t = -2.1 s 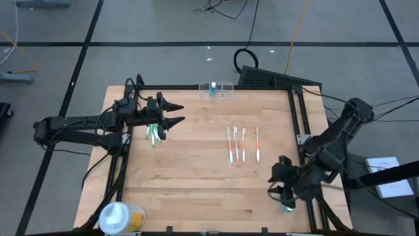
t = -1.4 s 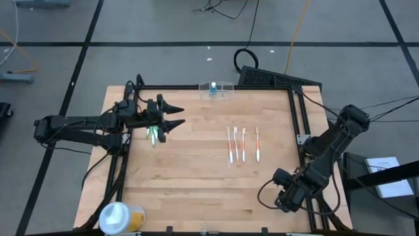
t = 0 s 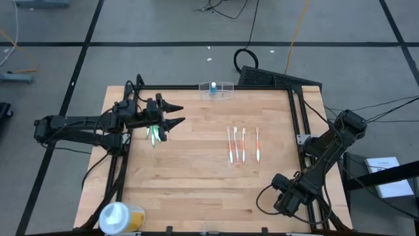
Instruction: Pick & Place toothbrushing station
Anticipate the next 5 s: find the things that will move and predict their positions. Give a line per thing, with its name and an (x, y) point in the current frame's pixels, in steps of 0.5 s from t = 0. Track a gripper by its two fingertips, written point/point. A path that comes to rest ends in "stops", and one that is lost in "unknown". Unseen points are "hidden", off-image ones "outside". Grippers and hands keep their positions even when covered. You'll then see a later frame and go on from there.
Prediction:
blue mouthwash bottle with white cap: hidden hidden hidden (253, 162) (240, 154) (234, 150) (230, 147) (232, 142) (238, 132) (240, 129) (240, 129)
robot's left gripper: (184, 107)/(186, 118) (184, 107)/(186, 118) (192, 113)/(193, 123) (215, 133)/(213, 142) (230, 146)/(228, 156) (236, 146)/(234, 155) (235, 147)/(234, 154) (236, 145)/(236, 148) (245, 132)/(244, 135) (248, 130)/(247, 133) (248, 134)/(247, 137)
robot's right gripper: (286, 198)/(289, 192) (285, 199)/(288, 195) (274, 182)/(275, 178) (257, 164)/(257, 159) (244, 154)/(244, 150) (239, 151)/(238, 147) (236, 149)/(235, 145) (244, 143)/(244, 133) (241, 138)/(244, 128) (237, 139)/(238, 129) (231, 139)/(232, 130)

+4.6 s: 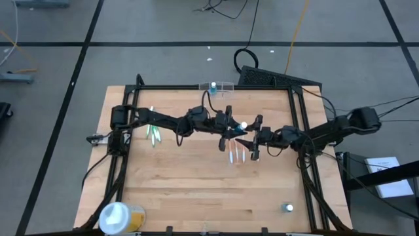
robot's left gripper: (248, 130)/(247, 133) (248, 135)/(247, 138) (247, 136)/(246, 139) (247, 138)/(246, 141) (247, 138)/(246, 141) (246, 139)/(246, 142) (246, 141)/(245, 144) (247, 139)/(246, 144) (243, 136)/(242, 141) (242, 133)/(240, 138) (241, 129)/(240, 135)

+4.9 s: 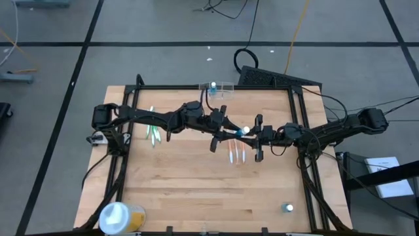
robot's left gripper: (242, 131)/(240, 137) (242, 128)/(241, 133) (243, 127)/(243, 134) (243, 127)/(243, 133) (246, 127)/(245, 133) (245, 127)/(245, 133) (245, 126)/(244, 135) (246, 122)/(246, 134) (247, 124)/(247, 135) (247, 125)/(247, 134) (247, 127)/(247, 132)

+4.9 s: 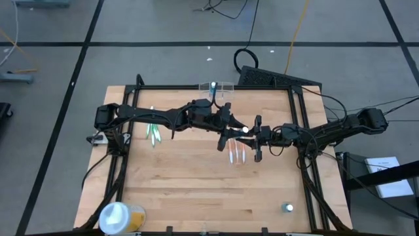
blue mouthwash bottle with white cap: (242, 132) (238, 119) (225, 89) (217, 77) (215, 78) (214, 80) (214, 83) (216, 87) (220, 94) (224, 101) (226, 105)
robot's left gripper: (247, 128)/(247, 132) (243, 109)/(243, 114) (232, 80)/(233, 84) (215, 67)/(217, 70) (216, 71)/(218, 74) (213, 69)/(215, 71) (217, 75)/(219, 78) (220, 78)/(221, 81) (225, 83)/(225, 87) (223, 95)/(222, 100) (227, 101)/(225, 106)
robot's right gripper: (236, 138)/(236, 135) (236, 141)/(236, 135) (236, 142)/(236, 133) (236, 138)/(237, 129) (235, 138)/(237, 128) (235, 138)/(237, 128) (235, 138)/(237, 128) (231, 125)/(234, 117) (227, 108)/(230, 101) (225, 111)/(226, 102) (227, 113)/(228, 103)

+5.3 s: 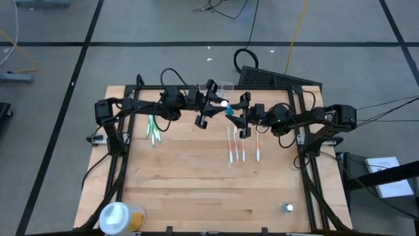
blue mouthwash bottle with white cap: (227, 108) (226, 110) (223, 116) (220, 123) (219, 123) (219, 124) (219, 123) (218, 119) (216, 106) (214, 92) (213, 87)
robot's left gripper: (228, 103)/(226, 108) (229, 105)/(227, 111) (215, 99)/(215, 108) (213, 109)/(213, 119) (213, 110)/(212, 120) (213, 114)/(212, 123) (214, 114)/(214, 123) (214, 117)/(214, 121) (212, 104)/(213, 108) (209, 83)/(210, 87) (211, 75)/(212, 78)
robot's right gripper: (226, 115)/(227, 106) (226, 114)/(226, 110) (222, 119)/(221, 115) (219, 126)/(219, 122) (219, 127)/(219, 123) (219, 128)/(218, 124) (219, 128)/(219, 124) (219, 127)/(219, 124) (218, 128)/(218, 120) (228, 125)/(228, 115) (234, 128)/(233, 119)

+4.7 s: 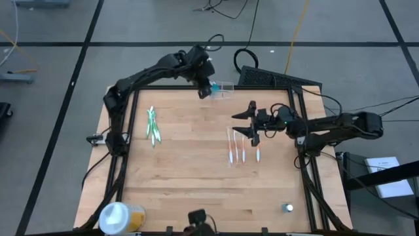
robot's left gripper: (210, 82)/(211, 85) (210, 78)/(212, 81) (211, 81)/(212, 84) (211, 84)/(212, 87) (209, 87)/(210, 90) (209, 86)/(211, 90) (210, 85)/(212, 89) (210, 84)/(212, 89) (211, 83)/(213, 88) (225, 76)/(226, 81) (222, 80)/(224, 85)

